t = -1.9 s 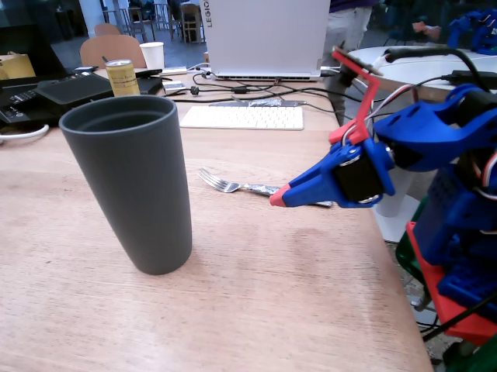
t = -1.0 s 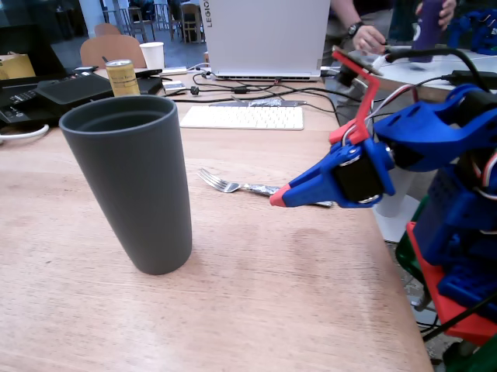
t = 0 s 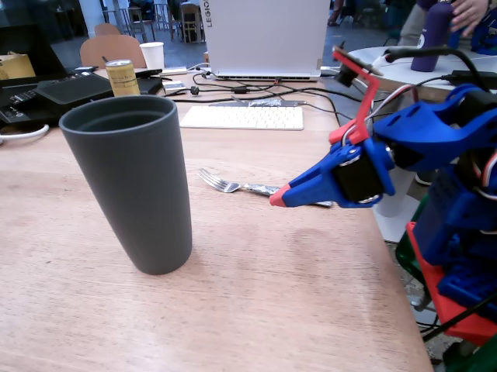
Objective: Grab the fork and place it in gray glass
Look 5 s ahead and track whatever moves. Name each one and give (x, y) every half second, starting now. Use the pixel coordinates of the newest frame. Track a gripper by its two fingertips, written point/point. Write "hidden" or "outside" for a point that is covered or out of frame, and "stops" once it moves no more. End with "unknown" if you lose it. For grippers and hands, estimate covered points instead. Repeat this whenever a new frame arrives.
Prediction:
gripper: (273, 201)/(273, 201) (273, 201)/(273, 201) (278, 211)/(278, 211) (236, 153)/(236, 153) (255, 165)/(255, 165) (279, 158)/(279, 158) (276, 170)/(276, 169) (267, 171)/(276, 153) (265, 181)/(274, 165) (263, 172)/(274, 157) (265, 186)/(275, 171)

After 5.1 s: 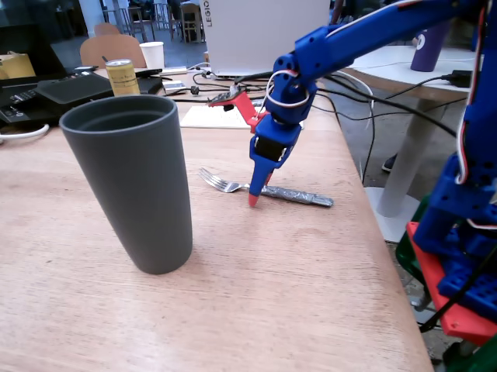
silver fork: (266, 190) (266, 190) (268, 191) (265, 130) (262, 70) (189, 14) (58, 27) (59, 51) (74, 95) (89, 138) (98, 164)
gripper: (261, 188)/(270, 173) (266, 194)/(275, 179) (270, 195)/(272, 192) (272, 174)/(275, 171) (263, 75)/(266, 72) outside outside outside (44, 86)/(51, 80) (48, 76)/(74, 55) outside

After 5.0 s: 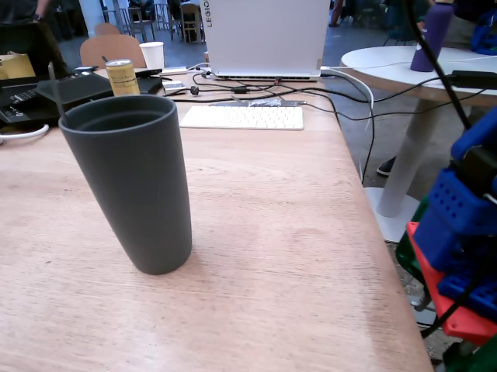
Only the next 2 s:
gripper: outside (249, 109)/(253, 92) (267, 187)/(273, 170) (273, 203)/(273, 203) (273, 203)/(273, 203)

